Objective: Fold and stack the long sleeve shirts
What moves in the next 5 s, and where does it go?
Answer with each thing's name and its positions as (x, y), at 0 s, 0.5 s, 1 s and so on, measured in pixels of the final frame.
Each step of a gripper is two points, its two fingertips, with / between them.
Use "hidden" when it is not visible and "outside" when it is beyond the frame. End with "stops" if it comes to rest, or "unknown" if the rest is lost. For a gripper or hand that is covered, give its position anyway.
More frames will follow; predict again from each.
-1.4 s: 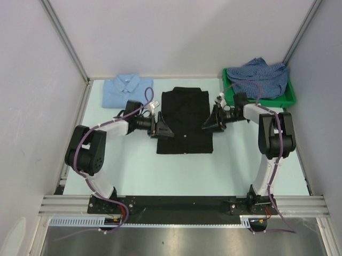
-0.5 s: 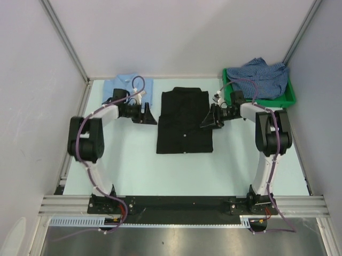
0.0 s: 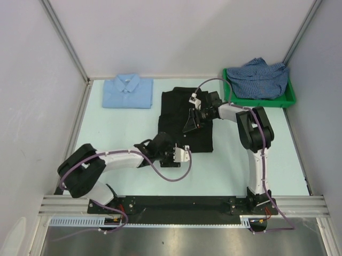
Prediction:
black button-up shirt: (185, 121) (183, 130) (181, 138) (179, 146) (179, 149) (181, 143) stops
robot's left gripper: (173, 147)/(174, 160) (174, 151)/(174, 151) (170, 161)/(170, 161) (168, 169)/(168, 169) (169, 159)/(169, 159) (173, 123)/(174, 125) (155, 124)/(159, 127) (159, 124)/(163, 127) (159, 128)/(164, 131) (157, 130)/(162, 133) (157, 121)/(162, 126)
robot's right gripper: (183, 131)/(186, 131) (184, 132)/(185, 132) (180, 133)/(183, 133) (177, 157)/(179, 156) (183, 131)/(186, 130) (200, 116)/(205, 117) (203, 133)/(209, 134) (202, 136)/(206, 136) (203, 137)/(203, 137) stops

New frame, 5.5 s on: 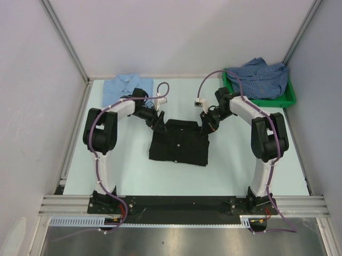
black button-up shirt: (180, 143) (179, 143) (179, 140) (179, 137) (179, 134) stops
robot's left gripper: (163, 128)/(167, 132) (162, 129)/(165, 133) (160, 129)/(160, 129) (160, 119)/(160, 119) (161, 119)/(161, 119) (155, 116)/(159, 118) (152, 97)/(161, 113) (173, 151)/(177, 152) (157, 146)/(161, 141) (176, 127)/(182, 125) (159, 127)/(165, 121)
robot's right gripper: (201, 136)/(201, 136) (201, 134)/(201, 134) (202, 131)/(202, 131) (201, 120)/(201, 120) (200, 120)/(200, 120) (200, 119)/(205, 116) (192, 115)/(200, 107) (178, 147)/(184, 148) (195, 140)/(198, 147) (183, 120)/(187, 127) (198, 120)/(202, 127)

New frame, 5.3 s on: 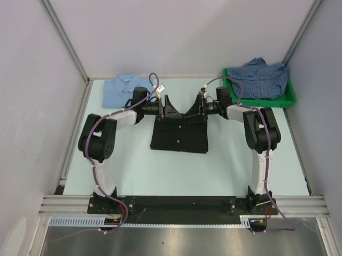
black button-up shirt: (180, 133) (180, 132) (180, 132) (180, 132) (180, 132) (180, 142) (181, 147) (183, 148) (178, 142) (166, 115) (170, 116)
robot's left gripper: (175, 119)/(181, 116) (163, 118)/(169, 111) (142, 114)/(150, 110) (128, 124)/(137, 119) (120, 129)/(129, 122) (121, 129)/(131, 124) (154, 130)/(162, 131) (170, 136)/(173, 135) (173, 135)/(173, 135) (161, 96)/(161, 96) (191, 139)/(191, 139)
robot's right gripper: (185, 116)/(189, 122) (189, 111)/(194, 116) (180, 115)/(188, 109) (166, 148)/(167, 142) (159, 154)/(159, 149) (170, 162)/(170, 162) (195, 177)/(188, 162) (199, 158)/(201, 142) (199, 151)/(203, 137) (202, 132)/(212, 131) (212, 133)/(218, 146)

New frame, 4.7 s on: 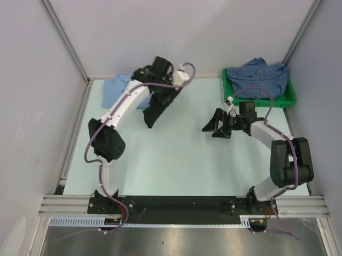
black button-up shirt: (161, 103) (175, 122) (186, 137) (186, 145) (186, 154) (189, 163) (191, 157) stops
robot's left gripper: (169, 101)/(169, 101) (196, 144)/(197, 147) (179, 129)/(187, 136) (154, 125)/(163, 130) (142, 126)/(151, 129) (129, 136)/(138, 136) (131, 138)/(139, 137) (155, 138)/(162, 139) (165, 133)/(165, 133) (157, 137)/(164, 138) (164, 143)/(164, 143)
robot's right gripper: (202, 130)/(212, 135) (217, 136)/(222, 149) (205, 138)/(211, 152) (198, 140)/(198, 140) (200, 146)/(200, 146) (192, 147)/(192, 147) (180, 144)/(173, 137) (197, 126)/(198, 119) (205, 143)/(205, 143) (204, 136)/(207, 134) (205, 143)/(206, 142)

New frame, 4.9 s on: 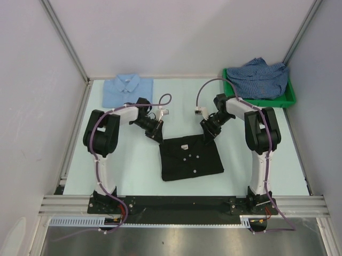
black button-up shirt: (191, 157) (184, 148) (182, 145) (182, 145) (182, 145) (183, 142) (185, 138) stops
robot's left gripper: (163, 143)/(164, 144) (165, 130)/(165, 130) (153, 129)/(158, 130) (154, 133)/(158, 134) (159, 136)/(159, 136) (160, 129)/(160, 129) (159, 130)/(162, 130) (137, 123)/(146, 124) (136, 141)/(144, 137) (137, 144)/(145, 139) (150, 142)/(157, 135)
robot's right gripper: (205, 143)/(206, 141) (202, 130)/(202, 130) (201, 130)/(204, 127) (200, 136)/(203, 134) (203, 138)/(203, 138) (206, 132)/(206, 132) (205, 127)/(206, 126) (186, 127)/(189, 120) (160, 160)/(161, 155) (159, 155)/(159, 155) (163, 146)/(163, 146)

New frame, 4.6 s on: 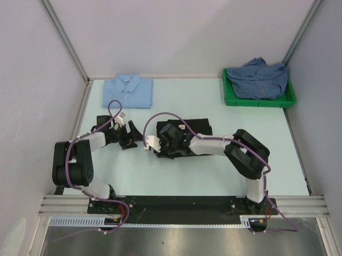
black button-up shirt: (185, 138) (185, 138) (185, 137) (179, 120) (167, 100) (154, 90) (144, 84) (139, 84) (132, 85) (129, 87) (127, 89)
robot's left gripper: (138, 145)/(146, 139) (154, 142)/(161, 134) (164, 141)/(167, 135) (168, 114)/(168, 114) (155, 84)/(155, 84) (146, 79)/(146, 79) (138, 72)/(138, 72) (138, 74)/(138, 74) (123, 76)/(123, 76) (119, 76)/(119, 76) (114, 77)/(118, 79)
robot's right gripper: (161, 155)/(161, 155) (163, 147)/(163, 147) (160, 149)/(160, 149) (173, 144)/(180, 127) (194, 138)/(204, 123) (196, 141)/(205, 126) (195, 140)/(204, 125) (195, 140)/(204, 125) (193, 140)/(202, 125) stops

